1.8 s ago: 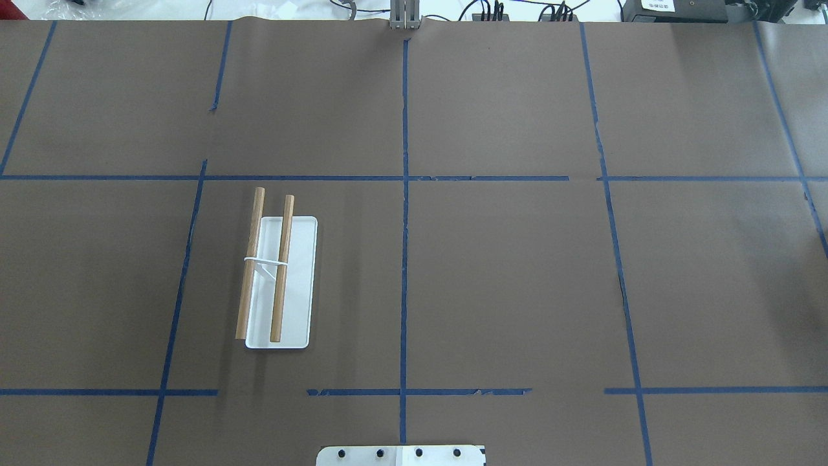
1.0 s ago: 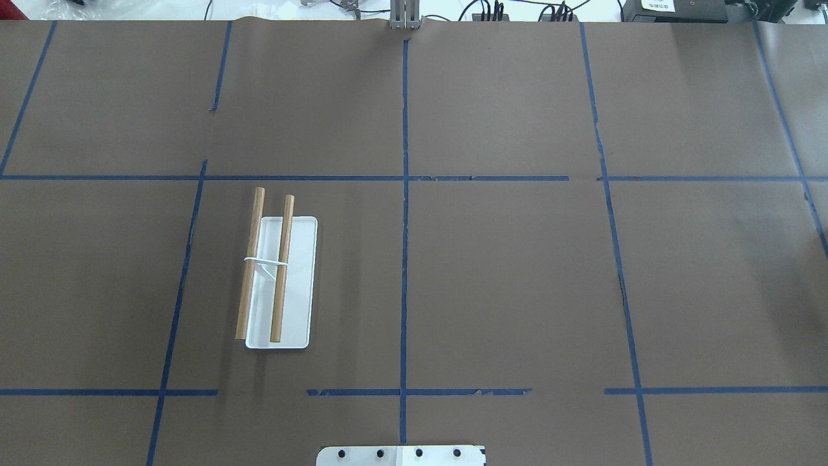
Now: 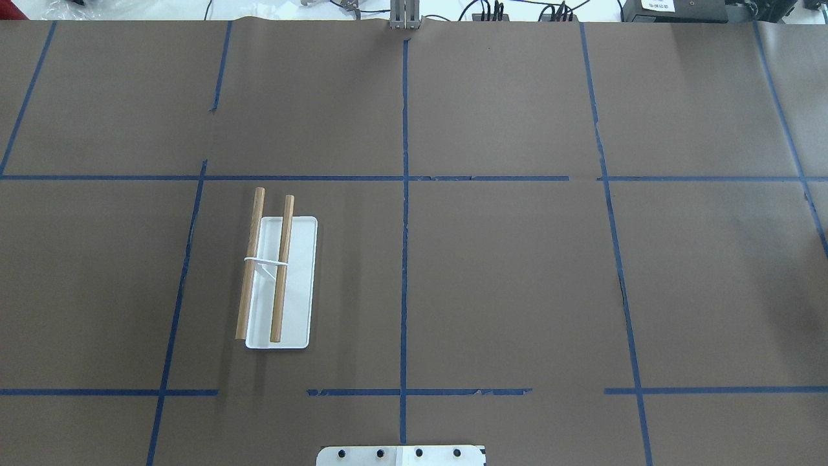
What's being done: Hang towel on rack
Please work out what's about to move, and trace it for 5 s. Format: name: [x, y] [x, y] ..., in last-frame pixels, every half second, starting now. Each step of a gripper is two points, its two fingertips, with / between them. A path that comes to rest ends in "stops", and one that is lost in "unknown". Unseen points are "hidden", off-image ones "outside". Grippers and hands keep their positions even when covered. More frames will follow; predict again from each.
purple towel: hidden hidden hidden hidden hidden hidden [823, 234] [799, 231] [736, 203] [656, 175] [584, 176]
robot's left gripper: outside outside outside outside outside outside outside outside outside/[7, 111] [101, 120]/[144, 98] [238, 160]/[282, 120]
robot's right gripper: outside outside outside outside outside outside outside outside outside [672, 102]/[673, 103] [572, 107]/[573, 108]

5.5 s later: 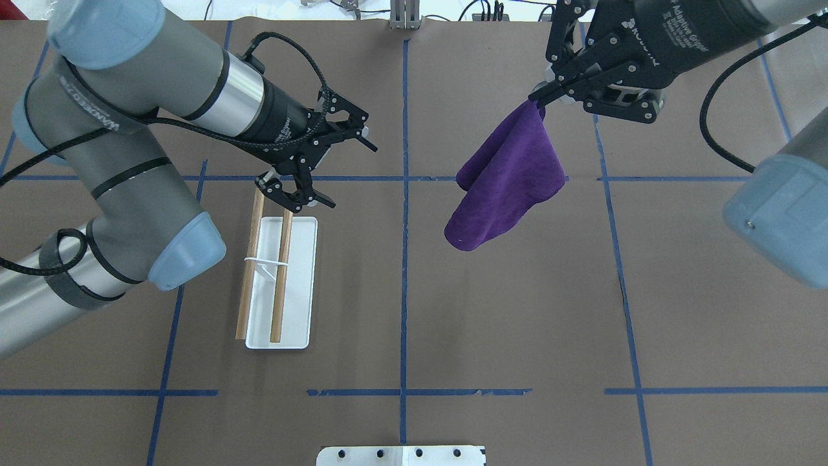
purple towel: [507, 177] [476, 159] [465, 153] [460, 150] [462, 148] [463, 153] [434, 177] [340, 214] [323, 219] [287, 226] [265, 223]
robot's left gripper: [332, 200]/[371, 149] [368, 201]/[402, 148] [392, 205]/[422, 153] [397, 209]/[424, 160] [404, 208]/[425, 172] [415, 194]/[416, 193] [397, 192]/[398, 190] [350, 179]/[350, 178] [296, 187]/[297, 185] [231, 215]/[232, 214] [187, 210]/[188, 210]
robot's right gripper: [535, 98]/[536, 99] [503, 78]/[504, 80] [483, 67]/[484, 69] [482, 61]/[482, 63] [482, 59]/[482, 61] [483, 58]/[483, 60] [508, 52]/[519, 81] [568, 25]/[602, 102] [593, 31]/[628, 104] [601, 28]/[635, 100] [604, 24]/[638, 96]

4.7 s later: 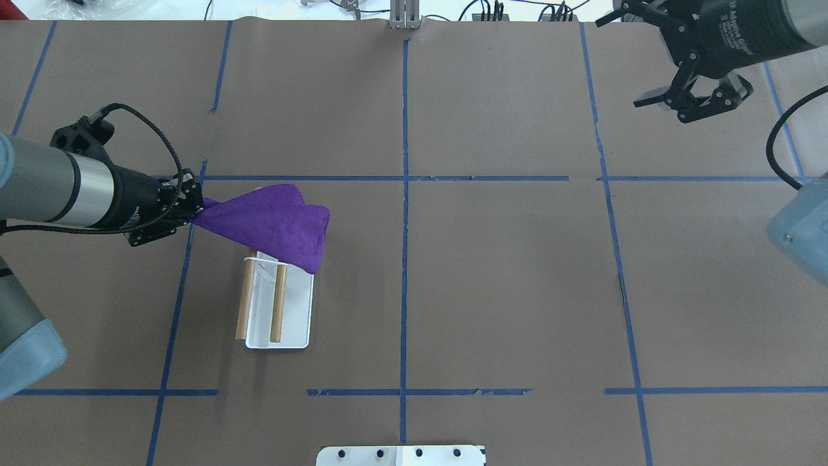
robot's left gripper: [209, 217]/[209, 216] [184, 209]/[186, 208] [189, 211]/[199, 202] [168, 219]/[211, 188] [108, 176]/[158, 165] outside/[34, 130] outside outside outside outside outside
robot's right gripper: [603, 25]/[637, 98] [605, 23]/[639, 96] [606, 22]/[640, 94] [615, 32]/[651, 101] [663, 97]/[713, 139] [762, 147]/[825, 162] outside outside outside outside outside

